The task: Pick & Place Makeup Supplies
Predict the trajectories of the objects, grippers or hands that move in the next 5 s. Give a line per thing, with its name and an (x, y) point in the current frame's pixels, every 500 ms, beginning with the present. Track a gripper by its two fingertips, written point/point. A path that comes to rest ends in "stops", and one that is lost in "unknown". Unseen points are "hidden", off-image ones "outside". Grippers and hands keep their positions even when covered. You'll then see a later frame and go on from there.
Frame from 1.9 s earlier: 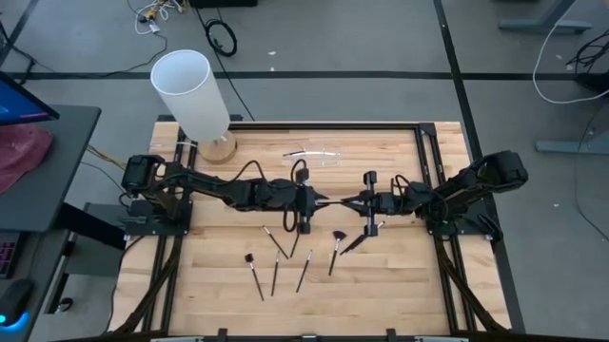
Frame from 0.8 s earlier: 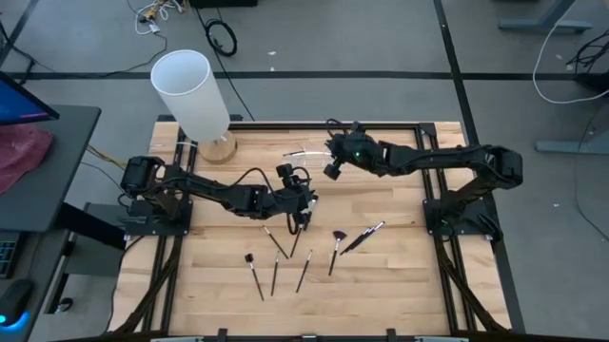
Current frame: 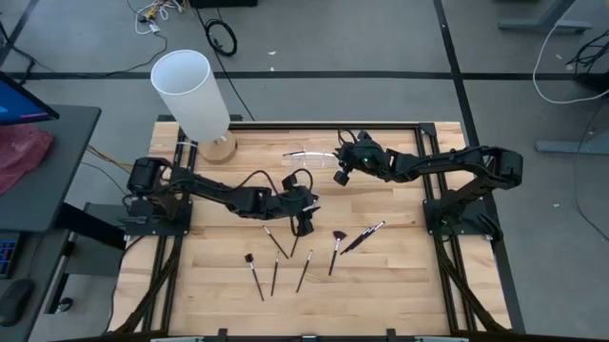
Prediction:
long black makeup brush: (299, 236) (298, 236) (298, 236) (292, 238) (282, 241) (281, 240) (286, 237) (291, 234) (297, 231) (302, 227) (309, 224)
black powder brush: (306, 213) hidden hidden hidden hidden hidden hidden hidden hidden (311, 192) (311, 192)
robot's left gripper: (315, 198)/(319, 208) (310, 201)/(314, 210) (308, 199)/(312, 206) (309, 200)/(313, 206) (310, 205)/(311, 207) (314, 204)/(315, 206) (315, 203)/(316, 205) (305, 191)/(306, 193) (301, 174)/(303, 176) (322, 187)/(323, 190) (321, 188)/(322, 191)
robot's right gripper: (333, 154)/(335, 150) (327, 157)/(330, 151) (320, 186)/(323, 180) (325, 193)/(328, 186) (329, 204)/(330, 198) (331, 205)/(332, 199) (322, 202)/(324, 196) (321, 204)/(322, 194) (333, 201)/(334, 191) (323, 195)/(323, 183) (324, 196)/(324, 184)

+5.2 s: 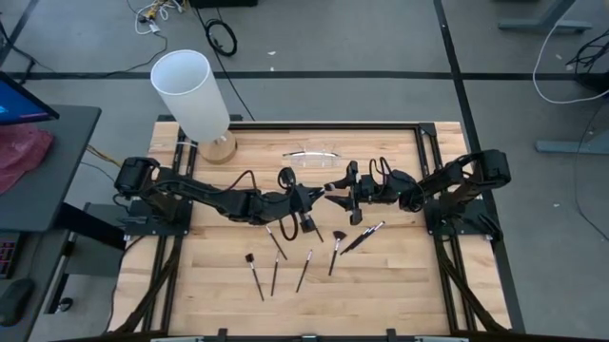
long black makeup brush: (312, 222) (321, 219) (327, 219) stops
black powder brush: (311, 193) (315, 193) (328, 186) (325, 165) (337, 147) (329, 152) stops
thin black makeup brush: (276, 242) (276, 242) (276, 242) (276, 242) (276, 242) (276, 242) (276, 242) (277, 242) (282, 239) (289, 230) (290, 228)
robot's left gripper: (321, 188)/(322, 191) (323, 192)/(324, 195) (317, 183)/(321, 191) (312, 176)/(318, 187) (310, 178)/(315, 188) (303, 195)/(307, 205) (276, 223)/(277, 234) (273, 230)/(271, 240) (276, 233)/(275, 239) (288, 223)/(288, 225) (290, 223)/(290, 224)
robot's right gripper: (325, 196)/(324, 186) (324, 192)/(324, 192) (323, 187)/(323, 187) (323, 156)/(324, 155) (341, 136)/(342, 135) (341, 147)/(343, 145) (333, 151)/(337, 143) (320, 180)/(322, 172) (317, 197)/(318, 188) (310, 218)/(310, 209) (303, 230)/(303, 222)

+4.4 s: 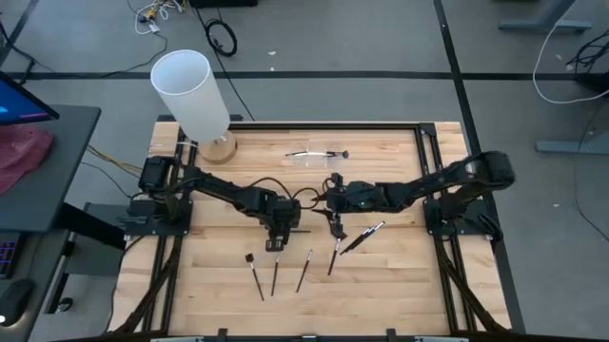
thin black makeup brush: (289, 231) (290, 228) (291, 225) (292, 222) (294, 209) (302, 187) (295, 191) (291, 196) (291, 197) (297, 171) (302, 156)
robot's left gripper: (285, 224)/(285, 226) (290, 223)/(290, 224) (291, 223)/(291, 225) (293, 211)/(293, 215) (288, 214)/(289, 218) (285, 203)/(287, 206) (287, 185)/(289, 187) (291, 184)/(292, 186) (293, 187)/(293, 187) (298, 163)/(298, 163) (313, 141)/(313, 141)
robot's right gripper: (311, 210)/(311, 201) (304, 229)/(303, 221) (304, 227)/(303, 223) (301, 223)/(301, 222) (297, 214)/(297, 214) (301, 185)/(301, 185) (297, 192)/(298, 192) (296, 198)/(296, 198) (297, 195)/(297, 194) (334, 158)/(336, 156) (341, 165)/(342, 163)

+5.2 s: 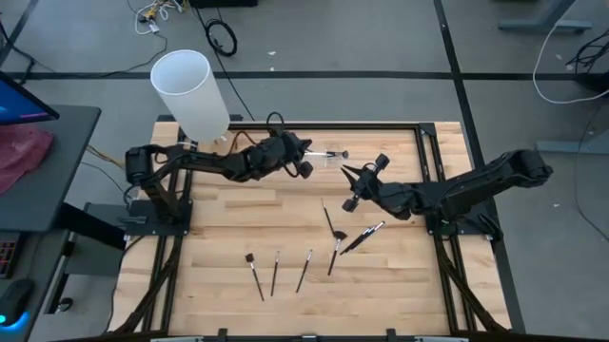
thin black makeup brush: (304, 272) (304, 272) (304, 272) (304, 272) (304, 272) (302, 269) (299, 266) (297, 259) (296, 246) (296, 238) (297, 237)
robot's left gripper: (311, 141)/(311, 141) (311, 143)/(312, 144) (311, 155)/(313, 160) (290, 214)/(291, 218) (286, 221)/(287, 224) (286, 221)/(287, 224) (286, 222)/(287, 224) (288, 227)/(289, 231) (293, 232)/(296, 242) (293, 224)/(296, 234) (297, 223)/(301, 233)
robot's right gripper: (342, 168)/(344, 166) (341, 171)/(343, 169) (341, 175)/(342, 173) (321, 211)/(322, 208) (319, 257)/(315, 250) (308, 265)/(302, 258) (310, 263)/(305, 258) (305, 256)/(305, 256) (304, 236)/(303, 236) stops

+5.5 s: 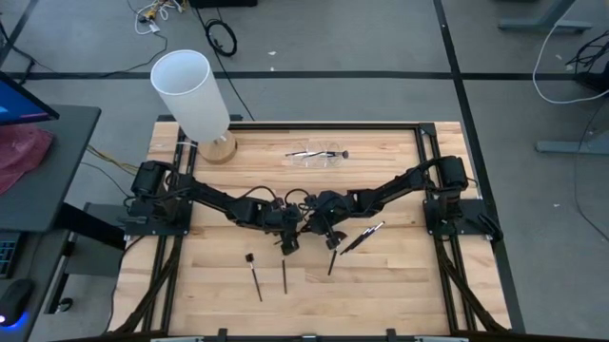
thin black makeup brush: (295, 235) (293, 233) (294, 222) (298, 211) (306, 203) (313, 194) (318, 198) (323, 202) (326, 187) (329, 167) (324, 147)
fine-tipped black makeup brush: (285, 272) (293, 271) (302, 270) (311, 270) (319, 270) (327, 270) stops
robot's left gripper: (296, 224)/(300, 234) (297, 226)/(299, 232) (295, 223)/(296, 225) (304, 199)/(305, 201) (321, 191)/(321, 192) (325, 193)/(325, 194) (325, 200)/(325, 201) (325, 203)/(325, 206) (323, 192)/(323, 199) (312, 179)/(316, 188) (302, 209)/(304, 218)
robot's right gripper: (303, 232)/(303, 231) (301, 231)/(301, 231) (299, 222)/(298, 217) (322, 196)/(322, 190) (346, 195)/(347, 189) (326, 204)/(326, 192) (324, 209)/(323, 199) (324, 207)/(323, 206) (321, 197)/(321, 197) (317, 168)/(317, 167) (308, 140)/(308, 139)

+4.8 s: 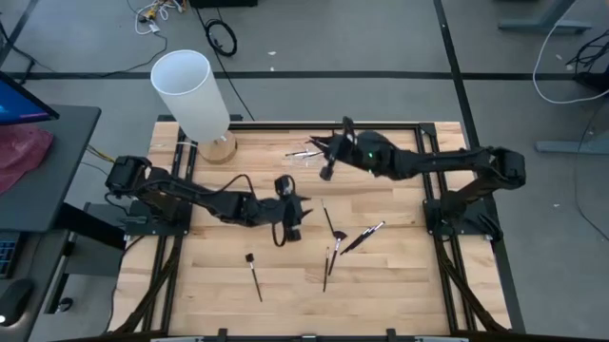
robot's left gripper: (310, 198)/(313, 208) (281, 222)/(284, 231) (264, 238)/(268, 244) (260, 248)/(264, 254) (249, 263)/(254, 268) (251, 267)/(256, 271) (264, 242)/(268, 247) (243, 263)/(249, 268) (245, 271)/(250, 275) (243, 270)/(249, 274) (254, 263)/(259, 266)
robot's right gripper: (310, 141)/(311, 140) (305, 144)/(305, 143) (304, 146)/(306, 141) (297, 162)/(299, 155) (292, 179)/(294, 171) stops

